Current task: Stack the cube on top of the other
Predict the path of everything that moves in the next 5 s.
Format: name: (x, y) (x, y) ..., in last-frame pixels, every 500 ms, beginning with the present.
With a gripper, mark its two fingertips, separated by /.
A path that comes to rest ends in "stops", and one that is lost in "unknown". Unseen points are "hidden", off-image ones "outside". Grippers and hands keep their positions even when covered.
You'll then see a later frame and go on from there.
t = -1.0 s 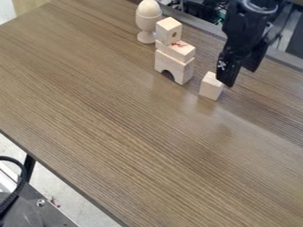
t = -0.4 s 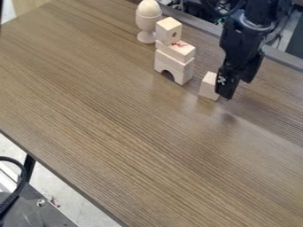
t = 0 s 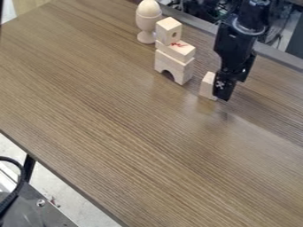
plain wooden cube: (212, 86) (212, 86) (214, 84) (228, 58) (223, 33) (214, 21) (204, 24) (194, 29) (187, 37) (190, 29) (189, 31)
black robot gripper: (220, 98)/(239, 81) (208, 97)/(223, 80) (209, 94)/(220, 81) (221, 68)/(233, 54) (215, 43)/(228, 30) (206, 30)/(219, 18) (196, 33)/(210, 20) (186, 37)/(201, 25) (178, 44)/(196, 32) (179, 37)/(198, 26) (179, 39)/(197, 28)

